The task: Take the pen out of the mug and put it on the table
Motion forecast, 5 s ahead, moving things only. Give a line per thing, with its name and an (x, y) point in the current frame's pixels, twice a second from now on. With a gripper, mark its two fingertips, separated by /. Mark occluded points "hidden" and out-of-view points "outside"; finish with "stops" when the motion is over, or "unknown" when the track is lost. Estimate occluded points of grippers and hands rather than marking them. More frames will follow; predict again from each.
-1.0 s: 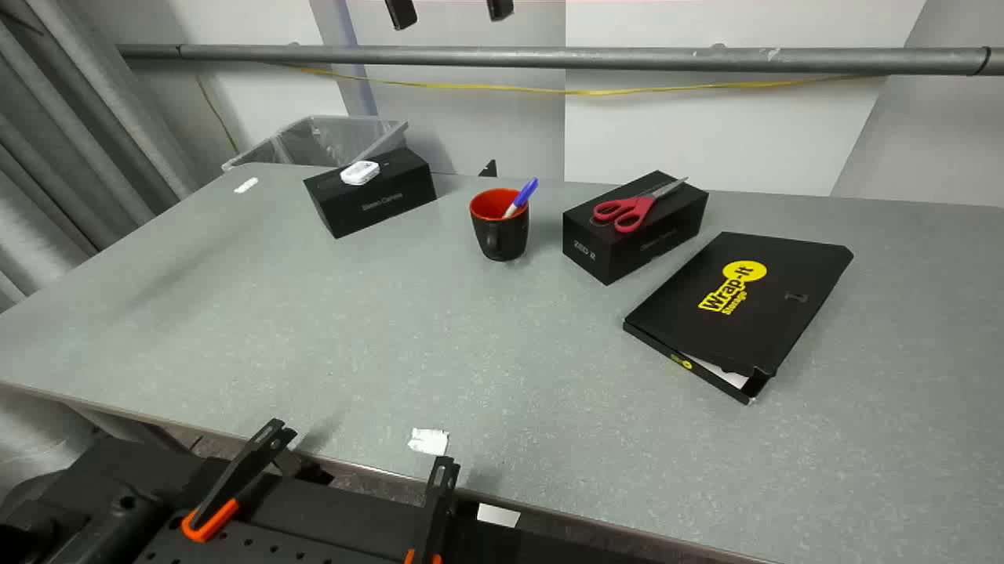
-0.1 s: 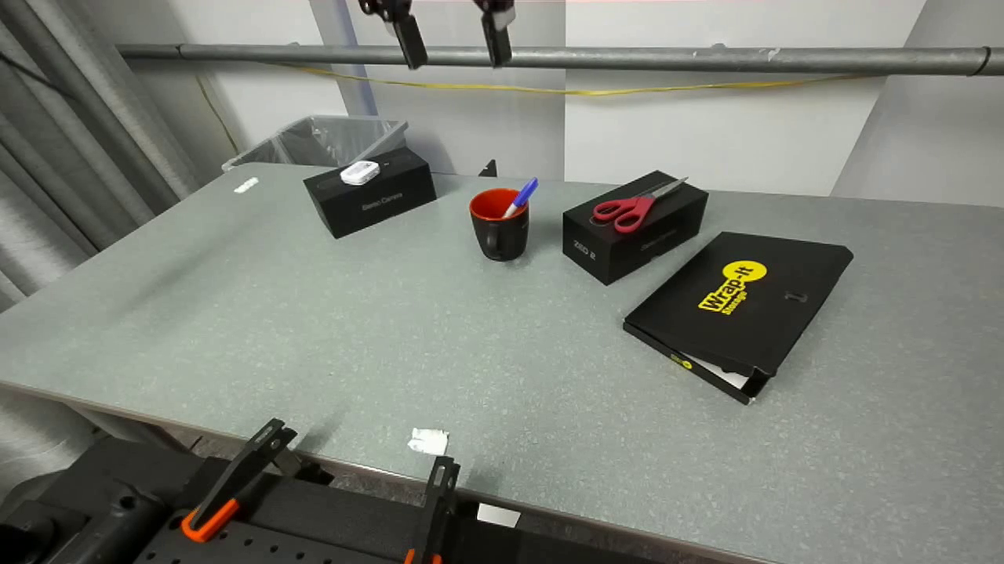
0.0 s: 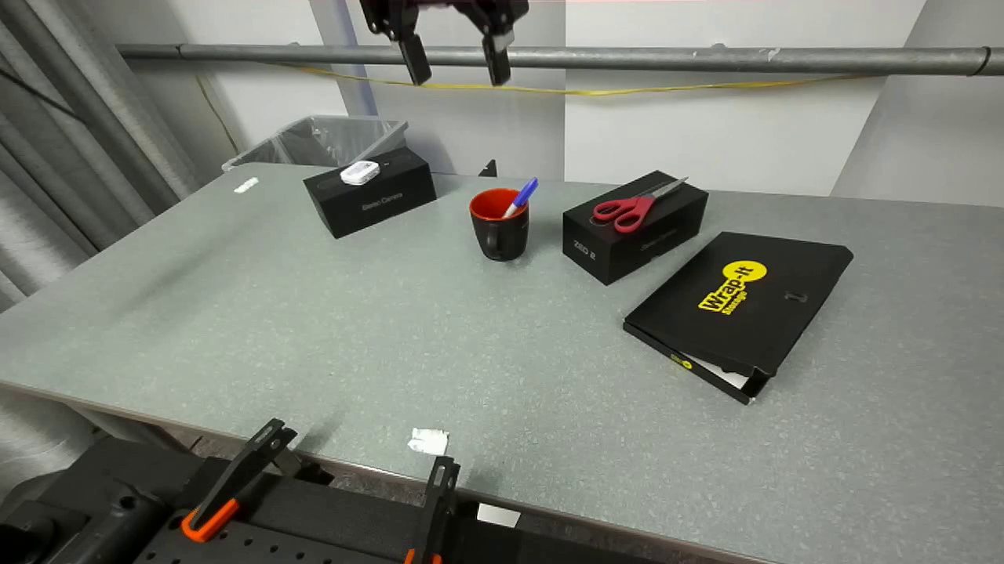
blue-capped marker pen: (511, 211) (511, 211) (511, 211) (511, 211) (511, 211) (511, 211) (510, 210) (499, 181) (446, 174) (383, 261) (392, 298)
robot gripper: (422, 81)/(500, 83) (458, 138)/(515, 149) (461, 143)/(518, 152) (487, 164)/(539, 177) (507, 172)/(550, 186) (515, 172)/(545, 182) (523, 171)/(539, 178) (515, 140)/(524, 145) (463, 134)/(473, 138) (399, 225)/(410, 228) (398, 266)/(420, 267)

